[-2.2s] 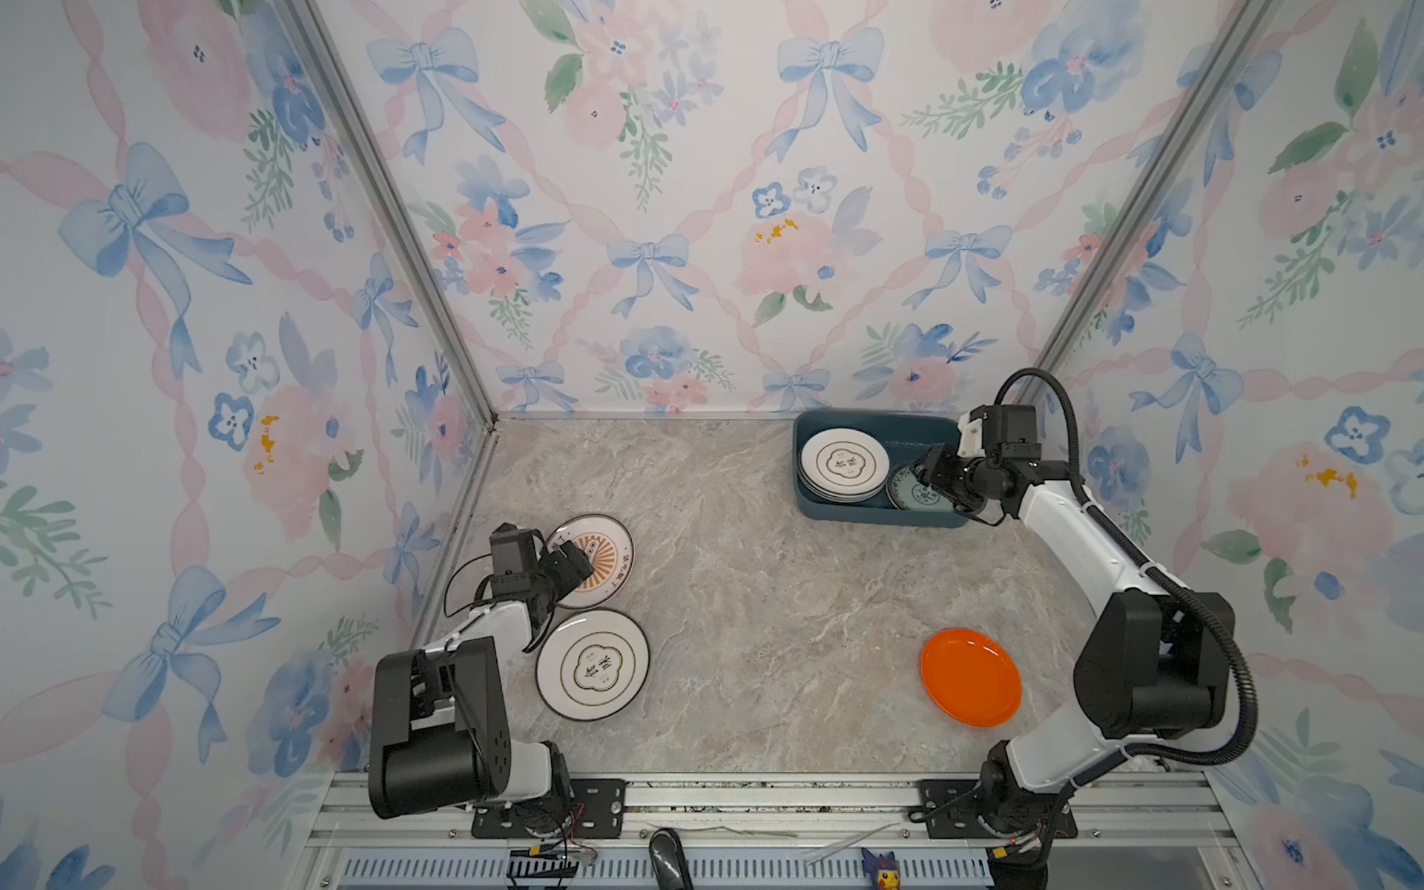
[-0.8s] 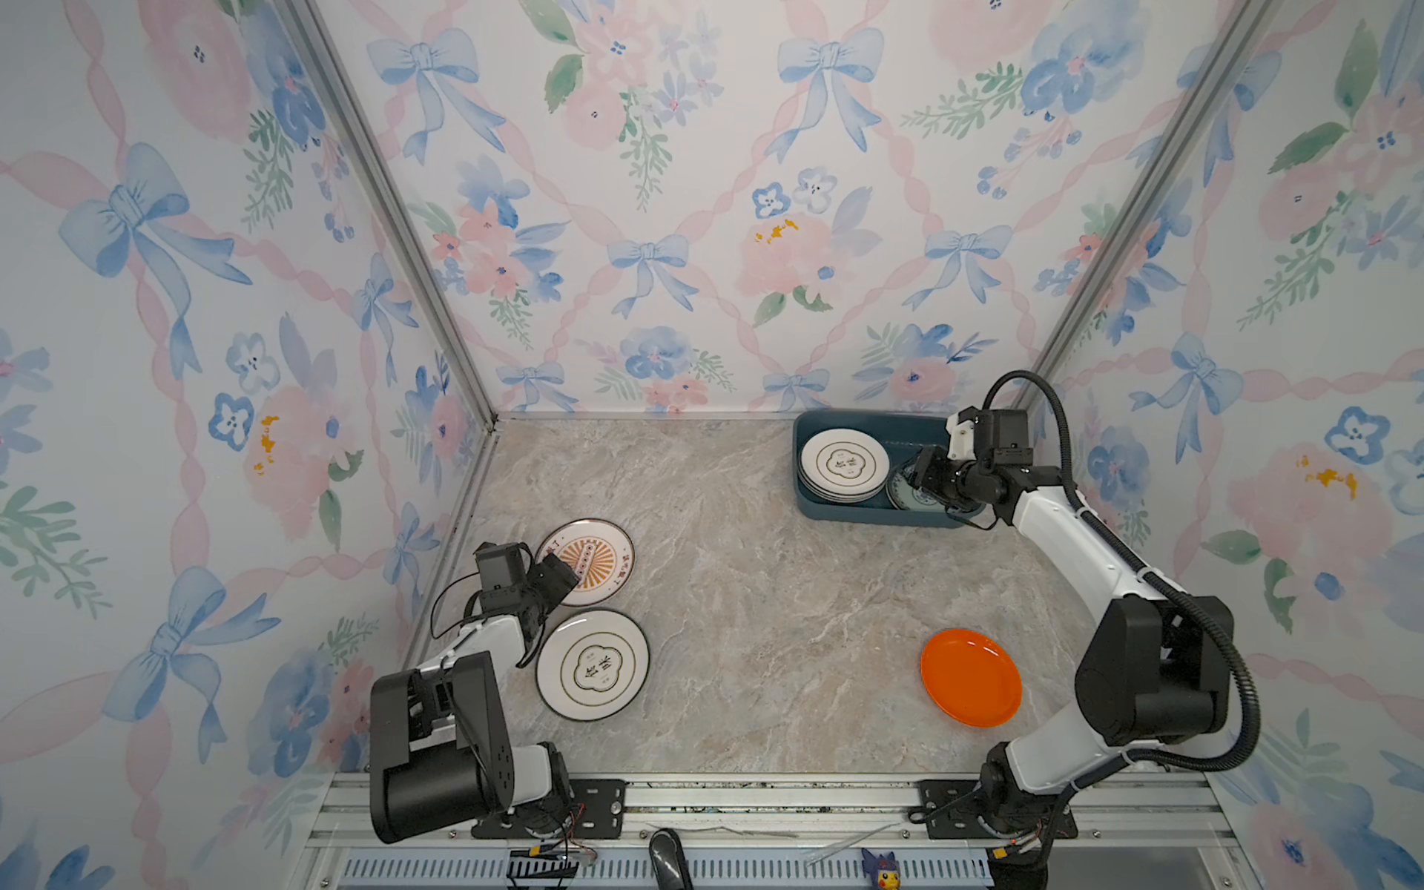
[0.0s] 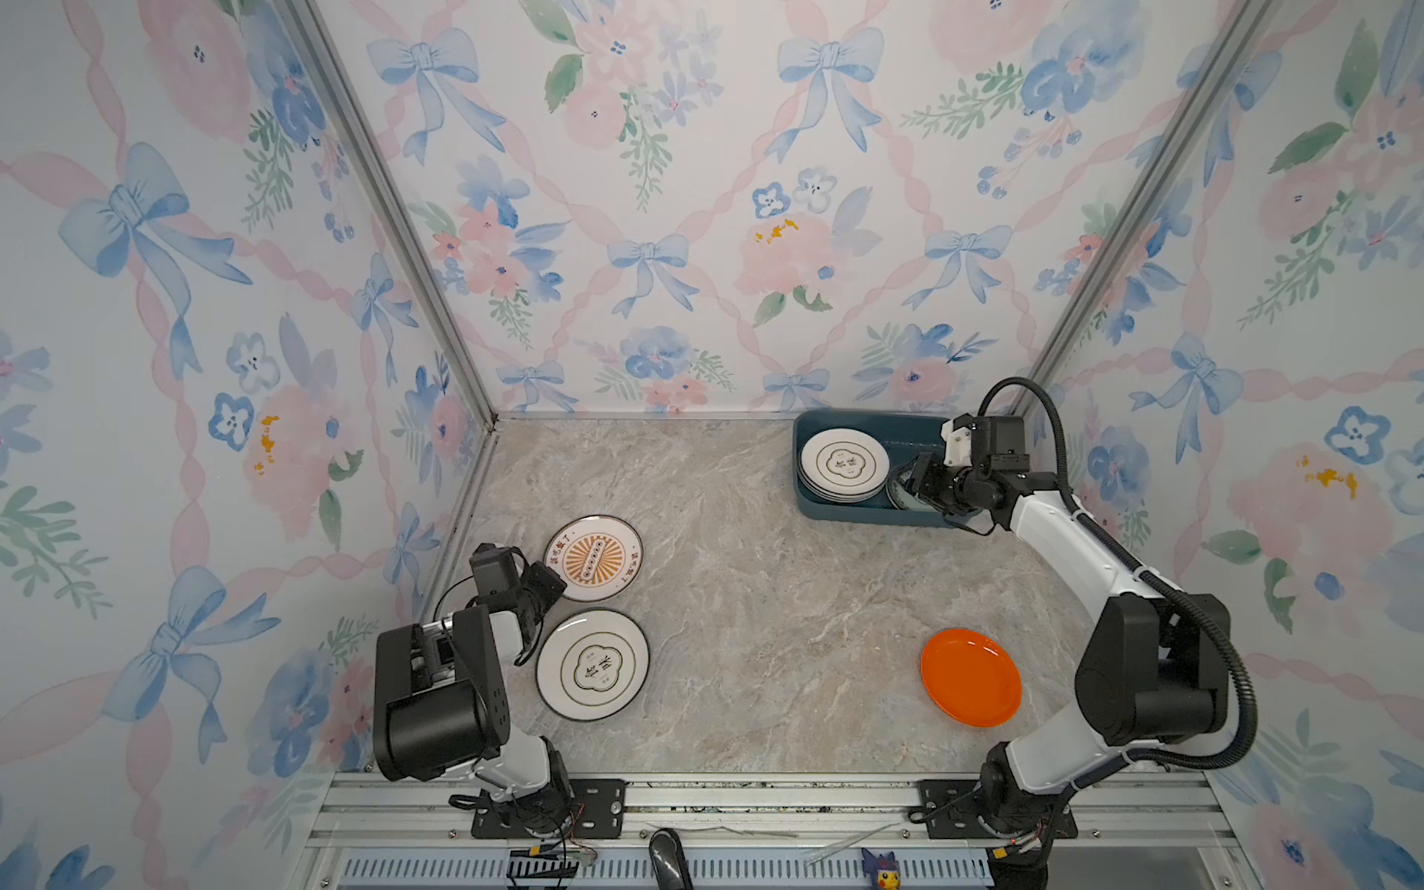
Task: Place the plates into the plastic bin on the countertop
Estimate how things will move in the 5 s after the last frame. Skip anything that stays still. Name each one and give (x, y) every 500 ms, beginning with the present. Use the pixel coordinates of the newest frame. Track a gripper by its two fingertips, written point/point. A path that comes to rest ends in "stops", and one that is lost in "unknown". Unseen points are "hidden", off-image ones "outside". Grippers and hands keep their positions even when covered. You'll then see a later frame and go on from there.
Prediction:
white plate with orange sunburst: (594, 556) (606, 549) (668, 534) (723, 527) (748, 527) (786, 495) (858, 442) (866, 452) (852, 456) stops
robot's left gripper: (550, 582)/(556, 575) (562, 570)/(564, 567) (623, 540)/(625, 539) (686, 531)/(688, 530) (699, 524)/(700, 522) (692, 522)/(719, 511) (663, 531)/(703, 520) (653, 538)/(692, 526) stops
robot's right gripper: (895, 475)/(915, 487) (879, 494)/(899, 504) (800, 531)/(821, 539) (769, 534)/(784, 544) (766, 534)/(766, 534) (801, 500)/(801, 501) (890, 442)/(890, 443) (882, 459)/(882, 460) (866, 460)/(868, 462) (862, 465)/(872, 479) (865, 474)/(880, 487)

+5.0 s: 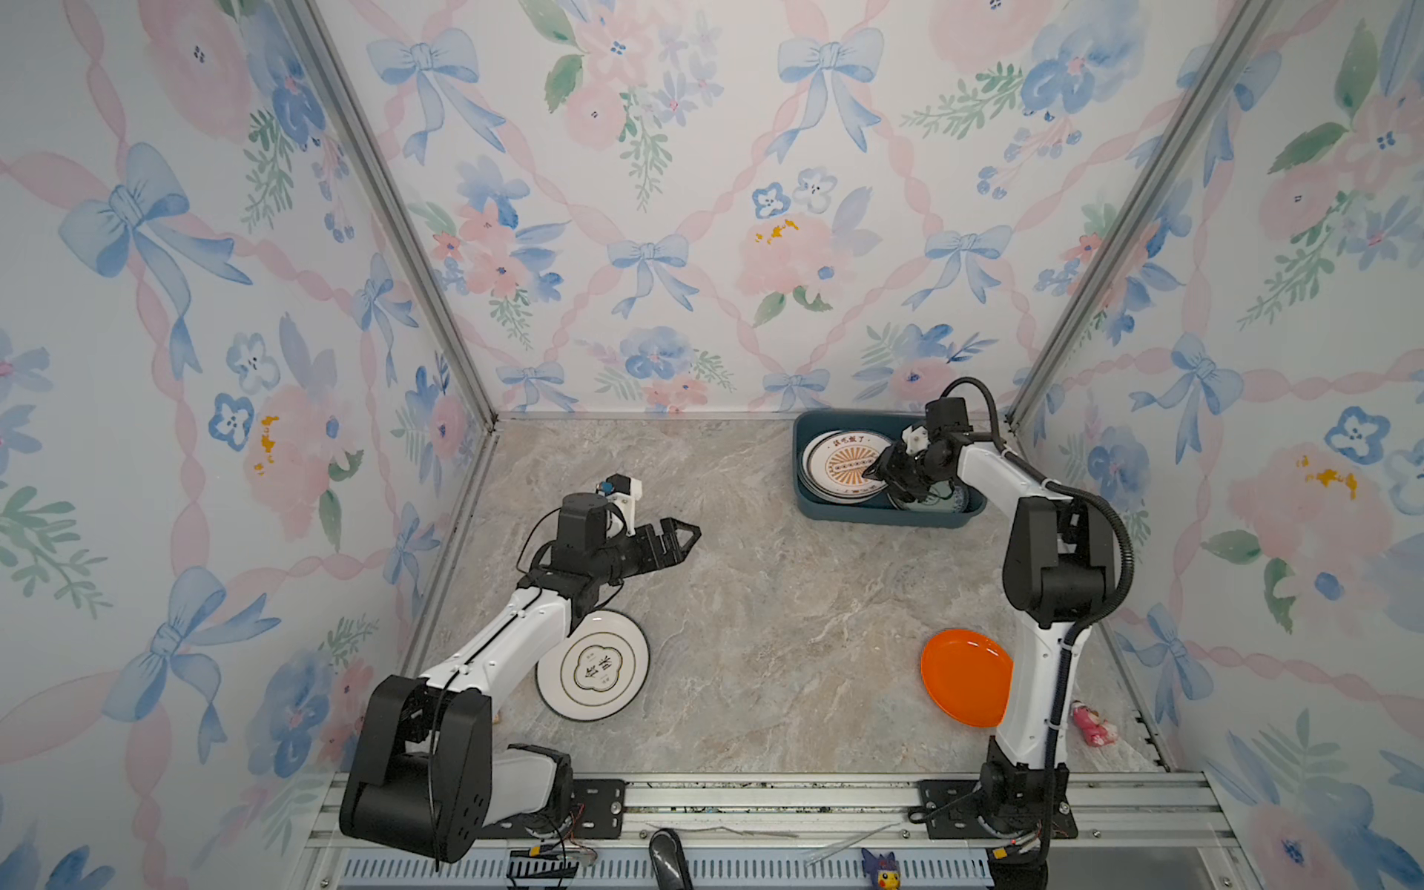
solid orange plate: (970, 676) (970, 676) (970, 676) (970, 676) (970, 676) (970, 680) (918, 655) (849, 604) (802, 559) (794, 549) (824, 508)
robot's left gripper: (661, 543)/(699, 532) (671, 546)/(709, 538) (776, 575)/(815, 580) (869, 635)/(906, 645) (916, 654)/(938, 659) (930, 656)/(933, 656) (899, 643)/(901, 643) (797, 584)/(800, 584) (760, 546)/(762, 546) (754, 539)/(756, 538) (738, 526)/(757, 525)
robot's right gripper: (865, 475)/(880, 488) (877, 477)/(895, 489) (944, 481)/(966, 494) (973, 518)/(996, 534) (980, 519)/(1002, 535) (977, 523)/(999, 540) (971, 529)/(995, 546) (904, 530)/(926, 542) (842, 543)/(854, 550) (813, 554)/(816, 556) (819, 526)/(820, 526)

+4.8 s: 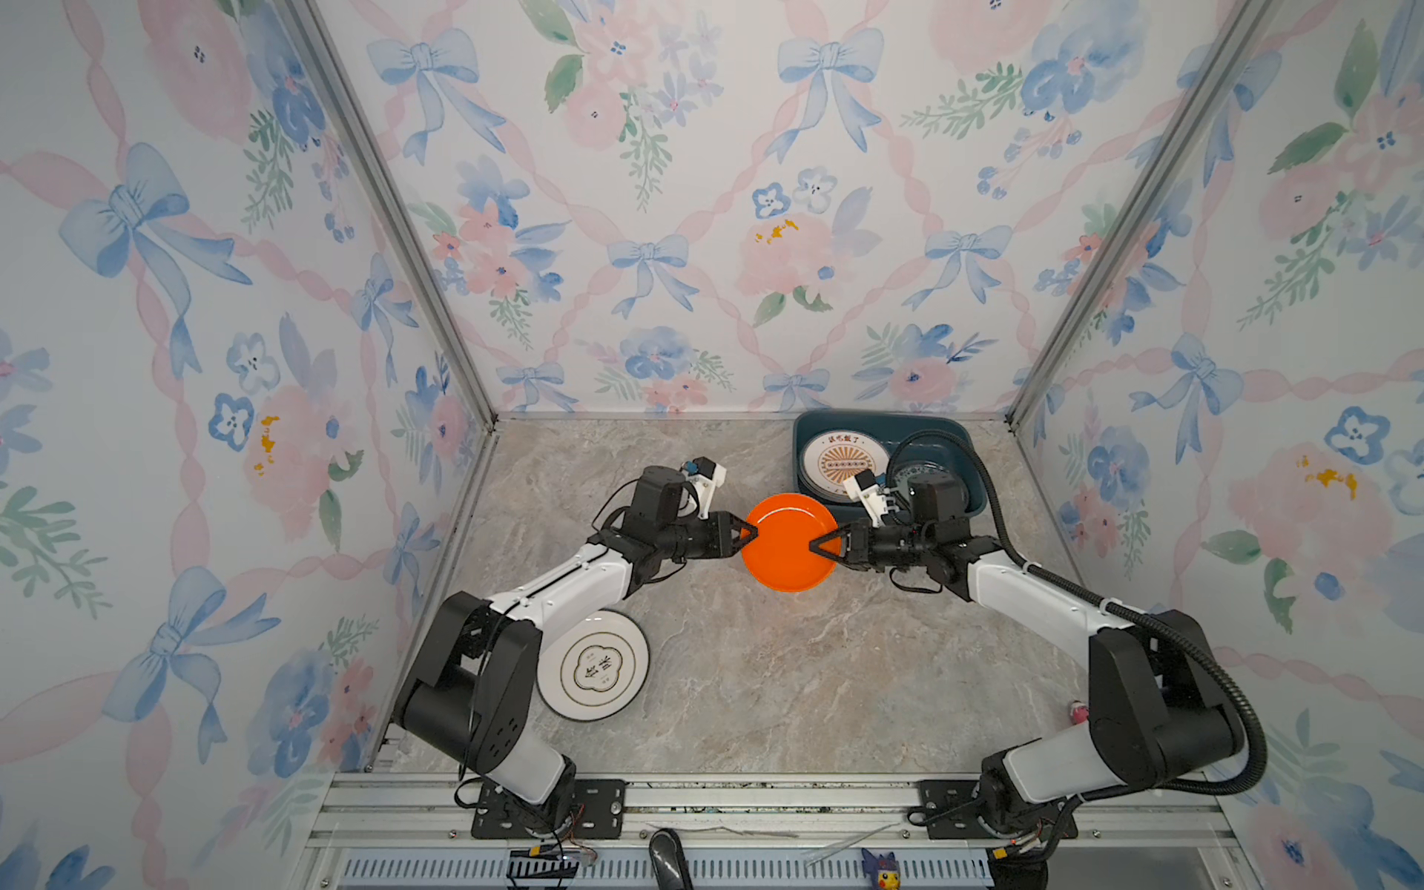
solid orange plate: (790, 541) (874, 458) (934, 460) (940, 475) (936, 479) stops
robot's left gripper: (747, 533)/(757, 532) (708, 525)/(747, 524) (670, 527)/(715, 524) (668, 528)/(714, 525) (667, 532)/(713, 528) (666, 534)/(712, 530) (665, 537)/(711, 535) (652, 532)/(698, 527) (572, 511)/(618, 490) (569, 516)/(614, 495) (570, 526)/(615, 504)
robot's right gripper: (810, 546)/(811, 547) (897, 467)/(897, 467) (955, 471)/(955, 471) (958, 485)/(958, 486) (952, 487)/(959, 493) (951, 489)/(967, 502) (959, 488)/(977, 501) (935, 486)/(956, 498) (757, 568)/(775, 574) (674, 626)/(691, 632) (632, 646)/(647, 651)

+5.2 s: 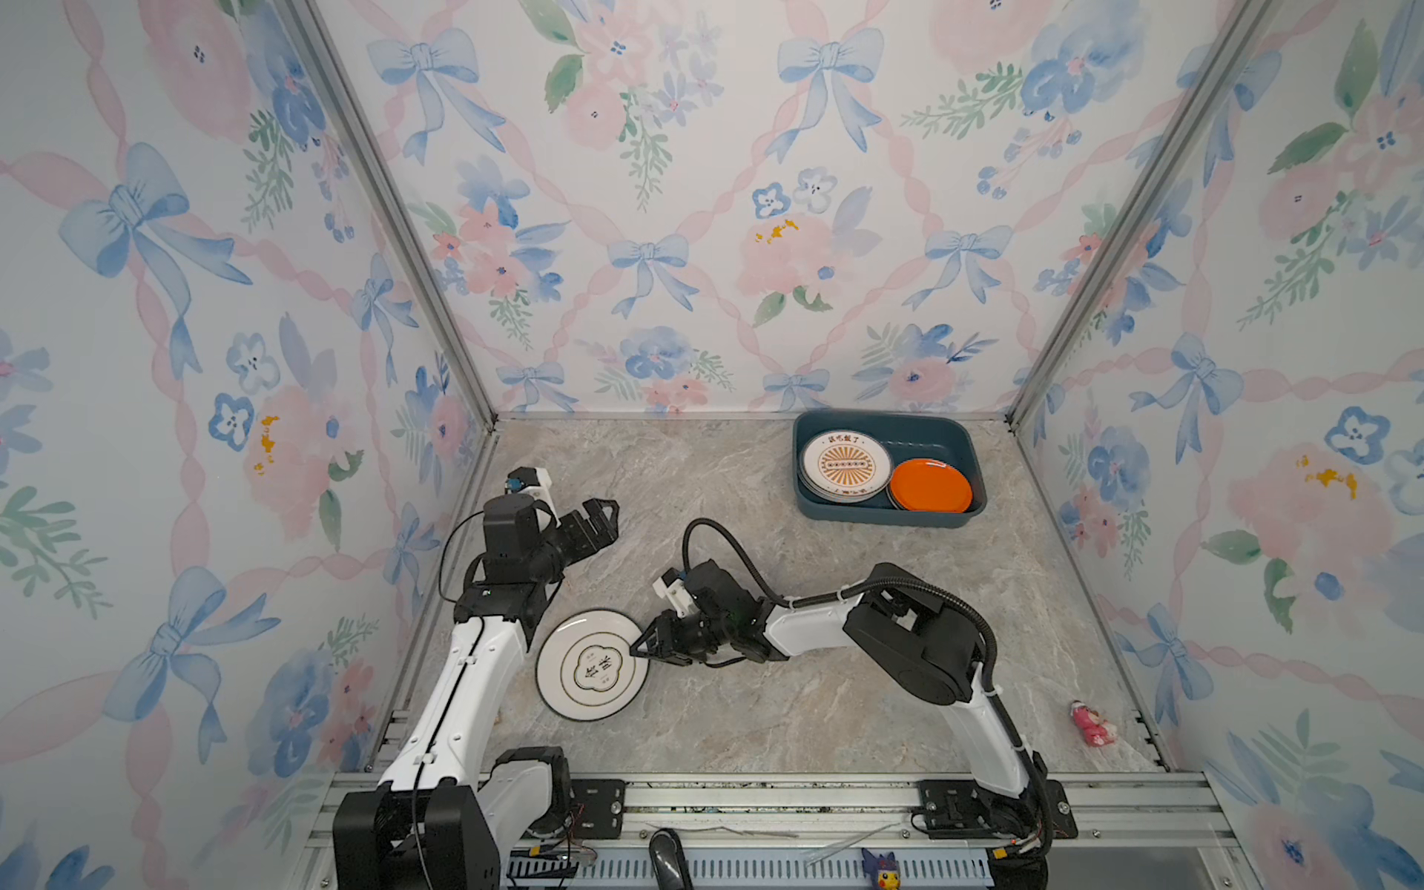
white plate with black outline pattern: (592, 663) (603, 659) (705, 574) (732, 559) (733, 552) (739, 542) (751, 528) (763, 515) (805, 485) (868, 445) (861, 452)
robot's left gripper: (570, 527)/(615, 504) (575, 528)/(620, 507) (620, 545)/(659, 529) (683, 556)/(706, 548) (696, 553)/(704, 550) (708, 549)/(710, 548) (707, 544)/(709, 543) (709, 554)/(723, 550) (694, 556)/(723, 553) stops
robot's right gripper: (630, 653)/(640, 656) (648, 645)/(648, 645) (747, 571)/(747, 571) (779, 558)/(779, 558) (773, 553)/(773, 553) (770, 552)/(776, 556) (758, 544)/(758, 545) (768, 525)/(768, 526) (860, 470)/(861, 471) (886, 449)/(887, 451) (879, 459)/(880, 460)

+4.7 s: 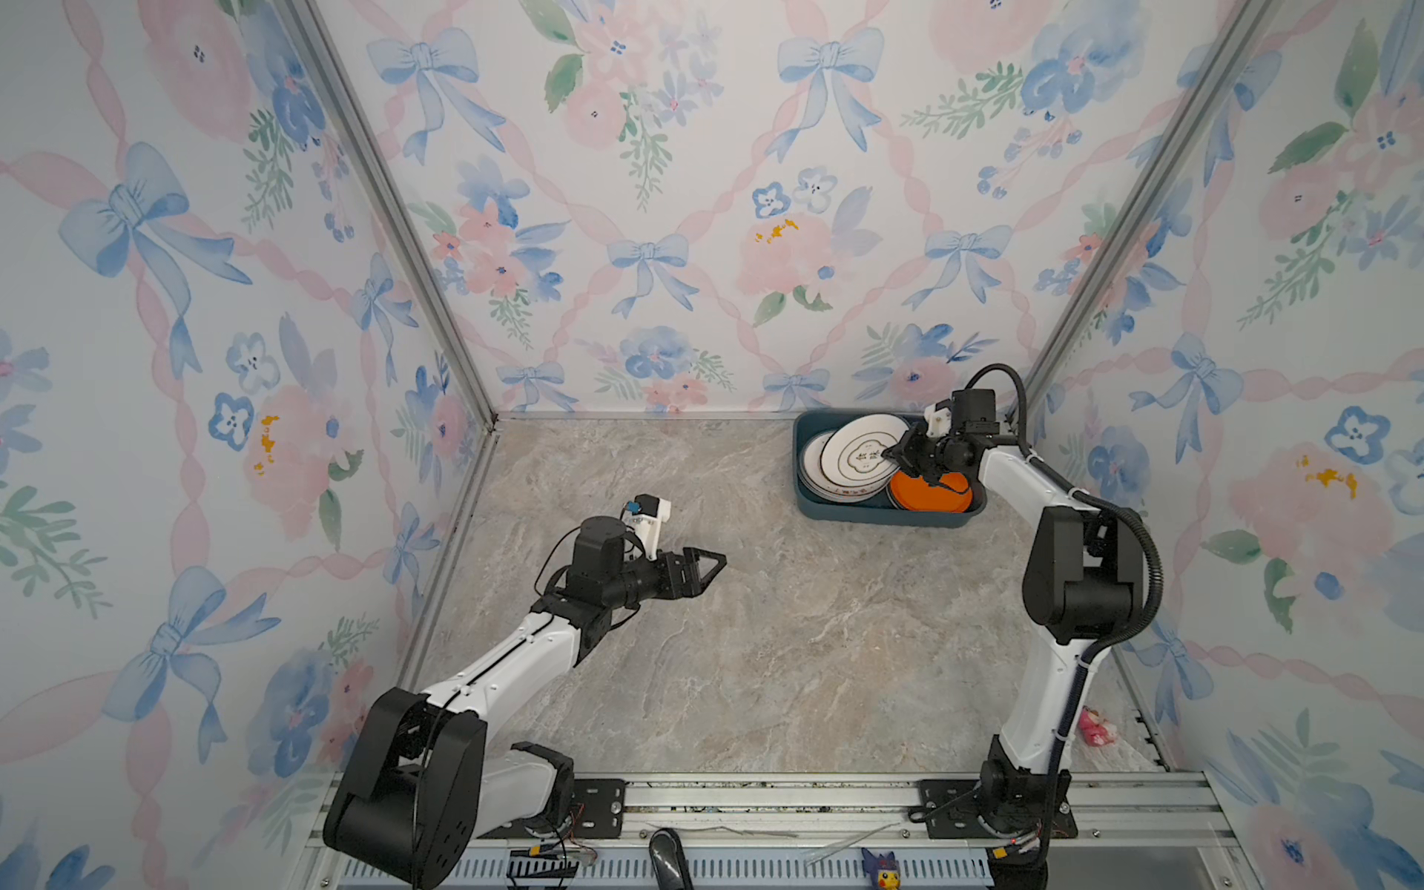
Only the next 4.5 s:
robot's left gripper: (688, 561)/(724, 560) (687, 562)/(723, 561) (688, 563)/(724, 562) (689, 564)/(726, 563) (690, 564)/(727, 564) (690, 564)/(727, 564) (679, 557)/(719, 556) (583, 528)/(642, 525) (542, 556)/(599, 550) (551, 543)/(607, 542)
robot's right gripper: (884, 454)/(885, 455) (879, 457)/(880, 459) (878, 457)/(886, 467) (884, 462)/(893, 473) (878, 467)/(890, 477) (876, 470)/(891, 479) (889, 448)/(932, 464) (934, 499)/(990, 511) (939, 549)/(993, 561) (921, 539)/(975, 544)

